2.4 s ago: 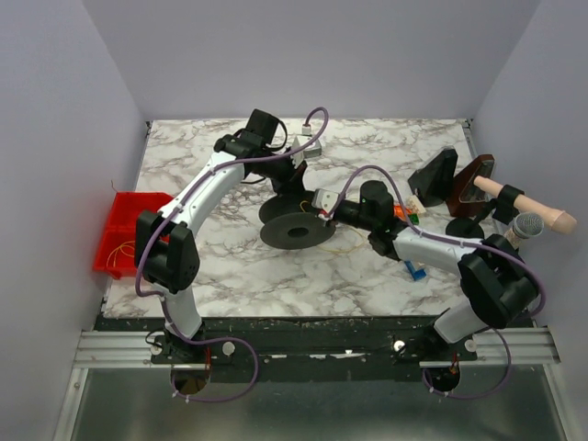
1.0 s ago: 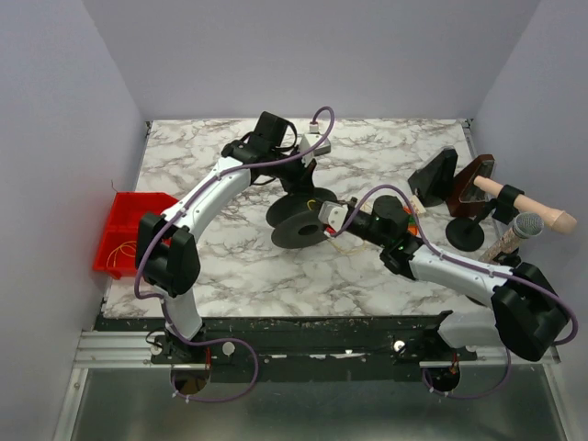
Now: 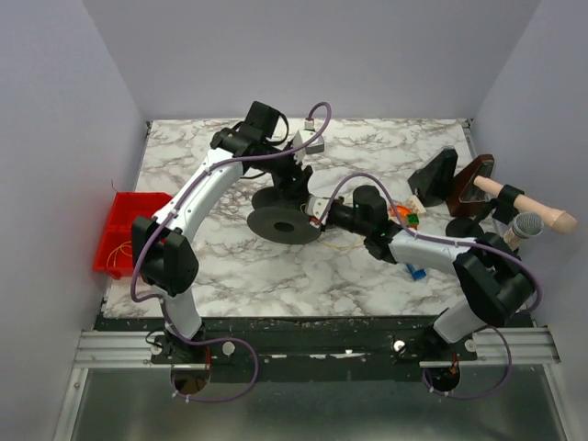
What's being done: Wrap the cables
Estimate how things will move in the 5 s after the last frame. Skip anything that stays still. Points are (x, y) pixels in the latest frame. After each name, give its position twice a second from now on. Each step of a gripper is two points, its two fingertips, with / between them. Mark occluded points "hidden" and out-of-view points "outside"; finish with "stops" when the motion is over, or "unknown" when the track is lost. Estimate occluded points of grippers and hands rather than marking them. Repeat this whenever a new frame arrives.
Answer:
black spool: (286, 216) (281, 215) (277, 215) (273, 214) (269, 210) (272, 191) (281, 149) (264, 87) (245, 49) (228, 32) (221, 25)
thin yellow cable: (329, 233) (326, 232) (323, 232) (321, 231) (319, 229) (320, 217) (321, 188) (296, 166) (272, 146) (265, 132) (267, 128)
robot's left gripper: (303, 180)/(310, 200) (296, 157)/(296, 187) (287, 189)/(286, 207) (286, 195)/(287, 206) (285, 197)/(285, 197) (283, 188)/(283, 188) (282, 126)/(282, 126) (248, 48)/(248, 48) (225, 23)/(225, 23) outside outside
robot's right gripper: (304, 204)/(304, 204) (298, 200)/(298, 200) (293, 195)/(293, 195) (287, 192)/(287, 192) (286, 193)/(286, 193) (310, 178)/(323, 159) (336, 183)/(350, 162) (322, 170)/(335, 145) (317, 197)/(327, 167) (280, 204)/(283, 173) (282, 219)/(279, 190)

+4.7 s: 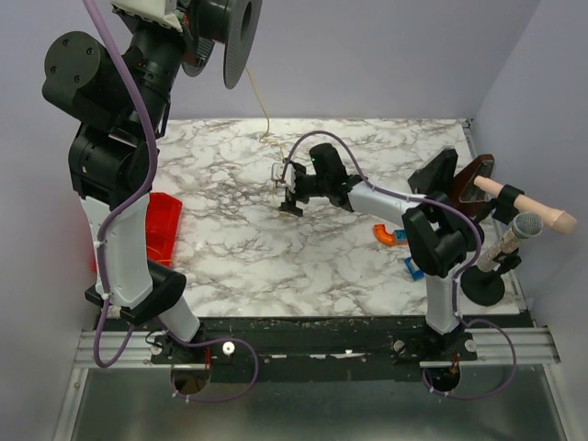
black spool: (222, 26) (221, 24) (226, 29) (233, 37) (227, 27) (220, 13) (216, 3) (219, 1) (228, 7) (258, 32) (298, 87)
thin yellow cable: (266, 129) (267, 128) (268, 135) (269, 139) (268, 130) (266, 119) (264, 112) (267, 110) (268, 118) (264, 142) (290, 156)
robot's left gripper: outside outside outside (212, 7)/(212, 7) outside outside outside outside outside outside (290, 69)/(290, 69)
robot's right gripper: (276, 209)/(277, 179) (289, 210)/(286, 181) (301, 187)/(307, 157) (304, 174)/(314, 143) (283, 186)/(293, 162) (271, 203)/(278, 174) (274, 205)/(275, 174) (266, 208)/(267, 178) (263, 206)/(263, 206) (246, 238)/(246, 238) (274, 181)/(274, 181)

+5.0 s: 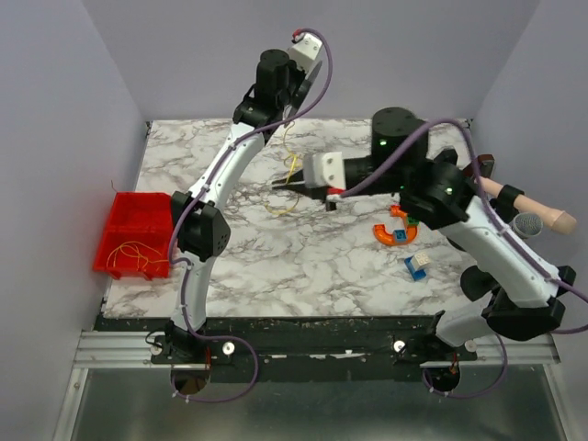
black spool: (298, 87) (310, 149) (302, 166) (277, 124) (248, 74) (236, 68) (237, 106) (238, 144) (247, 171) (254, 180) (266, 149)
thin yellow cable: (289, 156) (342, 131) (369, 132) (336, 109) (298, 82) (282, 98) (271, 131) (259, 164) (277, 161) (292, 159) (301, 147)
robot's left gripper: (289, 68)/(289, 68) (312, 127)/(312, 127) (309, 146)/(309, 146) (264, 101)/(264, 101) (214, 25)/(214, 25) outside outside (238, 108)/(238, 108) (251, 148)/(251, 148) (257, 163)/(257, 163) (264, 123)/(264, 123)
robot's right gripper: (273, 183)/(273, 183) (354, 89)/(354, 89) (438, 58)/(438, 58) (440, 90)/(440, 90) (370, 106)/(370, 106) (276, 156)/(276, 156) (220, 170)/(220, 170) (227, 188)/(227, 188) (290, 137)/(290, 137) (311, 127)/(311, 127) (328, 146)/(328, 146)

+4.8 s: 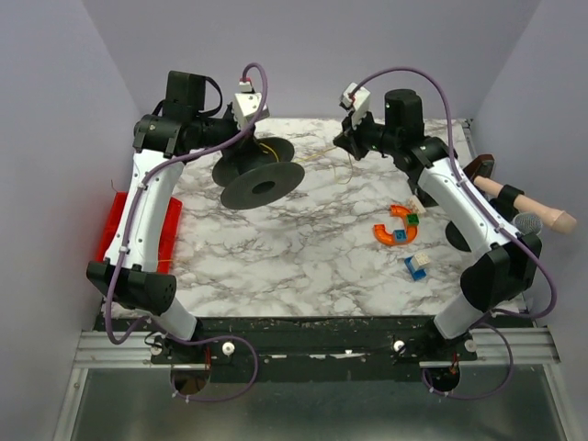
black spool: (258, 173) (274, 122) (282, 91) (282, 79) (282, 74) (282, 70) (283, 66) (281, 61) (265, 64) (245, 124) (245, 175)
thin yellow cable: (305, 159) (297, 133) (291, 103) (287, 87) (285, 82) (285, 81) (284, 79) (281, 75) (256, 88) (242, 133) (254, 160)
robot's left gripper: (262, 150)/(262, 150) (263, 85)/(263, 85) (263, 57)/(263, 57) (260, 46)/(260, 46) (259, 39)/(259, 39) (259, 35)/(259, 35) (259, 33)/(259, 33) (258, 32)/(258, 32) (241, 31)/(241, 31) (238, 109)/(238, 109) (251, 151)/(251, 151)
robot's right gripper: (335, 140)/(335, 140) (305, 140)/(305, 140) (289, 142)/(291, 133) (294, 161)/(300, 148) (298, 170)/(308, 143) (281, 159)/(290, 130) (272, 147)/(282, 118) (264, 138)/(265, 135) (227, 156)/(227, 156) (211, 191)/(211, 191) (268, 146)/(268, 146)

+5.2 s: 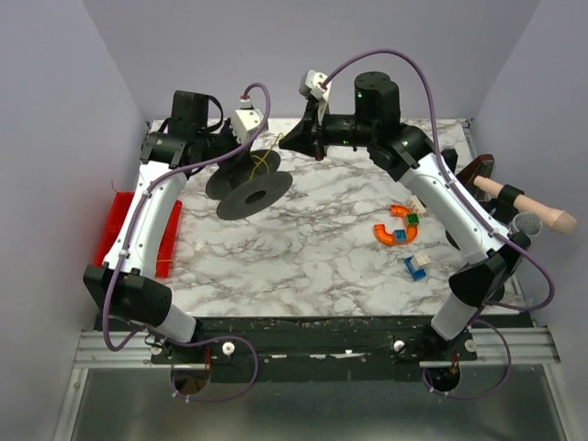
black spool: (249, 185) (263, 167) (280, 131) (273, 104) (267, 109) (271, 148) (274, 158) (277, 168) (282, 170) (293, 156) (300, 145)
thin yellow cable: (261, 162) (278, 149) (286, 123) (277, 104) (272, 109) (275, 142) (280, 151) (284, 159) (289, 159) (296, 147) (300, 139)
robot's left gripper: (254, 162)/(254, 162) (263, 146)/(263, 146) (272, 97)/(272, 97) (253, 70)/(253, 70) (247, 80)/(247, 80) (265, 116)/(265, 116) (273, 136)/(273, 136) (277, 141)/(277, 141) (279, 141)/(279, 141) (285, 121)/(285, 121) (288, 106)/(288, 106)
robot's right gripper: (281, 143)/(281, 143) (317, 147)/(317, 147) (311, 151)/(311, 151) (291, 136)/(291, 136) (287, 143)/(287, 143) (288, 186)/(289, 185) (292, 213)/(298, 198) (316, 209)/(326, 184) (340, 206)/(345, 189) (334, 190)/(339, 172) (341, 179)/(344, 169)

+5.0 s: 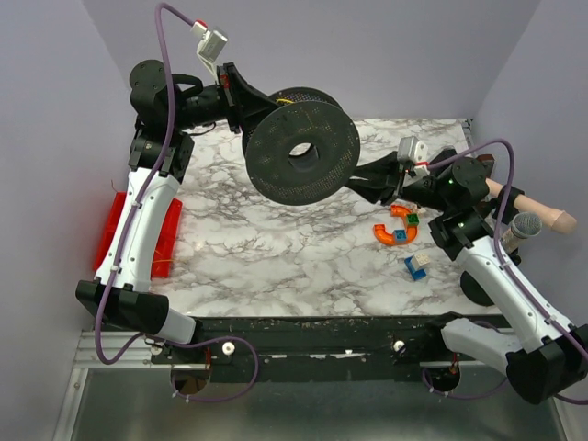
black spool: (300, 145) (308, 131) (320, 150) (330, 169) (328, 186) (329, 189) (333, 187) (340, 184) (342, 182) (342, 179) (341, 176)
thin yellow cable: (300, 139) (308, 130) (321, 150) (332, 171) (331, 191) (331, 194) (336, 192) (342, 188) (344, 185) (343, 183) (342, 180)
robot's left gripper: (288, 107)/(288, 107) (287, 95)/(287, 95) (302, 130)/(302, 130) (313, 151)/(313, 151) (310, 180)/(310, 180) (313, 190)/(315, 183) (312, 201)/(317, 188) (307, 206)/(316, 194) (293, 194)/(298, 189) (294, 205)/(299, 201) (294, 193)/(302, 190)
robot's right gripper: (341, 179)/(344, 169) (335, 178)/(335, 178) (333, 190)/(333, 190) (331, 202)/(331, 202) (331, 217)/(331, 217) (334, 220)/(334, 220) (337, 217)/(337, 217) (338, 215)/(338, 215) (333, 209)/(335, 211) (332, 198)/(343, 215) (337, 201)/(353, 221)

